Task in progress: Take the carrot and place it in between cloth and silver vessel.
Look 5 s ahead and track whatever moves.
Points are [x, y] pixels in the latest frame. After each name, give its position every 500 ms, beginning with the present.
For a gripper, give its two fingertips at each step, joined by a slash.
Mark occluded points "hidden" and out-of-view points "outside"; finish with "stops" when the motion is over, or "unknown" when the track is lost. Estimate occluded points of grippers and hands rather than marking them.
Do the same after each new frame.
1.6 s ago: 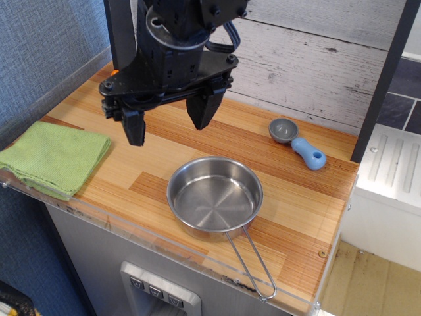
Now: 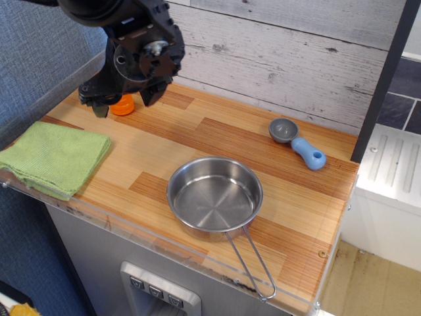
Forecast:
orange toy carrot: [120, 95] [120, 95] [120, 95] [127, 96] [134, 90] [146, 84] [156, 115] [150, 139] [152, 152] [145, 168] [144, 171]
black robot gripper: [101, 117]/[148, 105] [101, 117]/[143, 106] [107, 109]/[147, 100] [114, 109]/[147, 102] [121, 103]/[150, 97] [131, 97]/[163, 91] [141, 127]/[174, 121] [134, 153]/[167, 146] [136, 165]/[168, 158] [129, 181]/[161, 174] [126, 183]/[166, 174]

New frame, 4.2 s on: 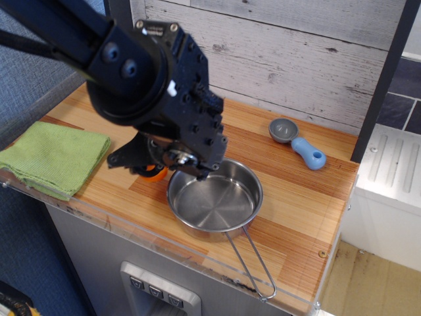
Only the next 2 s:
orange toy carrot: [153, 159] [143, 171] [145, 171] stops
silver pan with wire handle: [216, 201] [217, 201] [222, 203] [227, 206] [228, 206]
black robot gripper: [136, 172]/[168, 165] [127, 184]/[161, 176] [125, 183]/[169, 173] [124, 182]/[177, 170] [117, 167]/[178, 153]

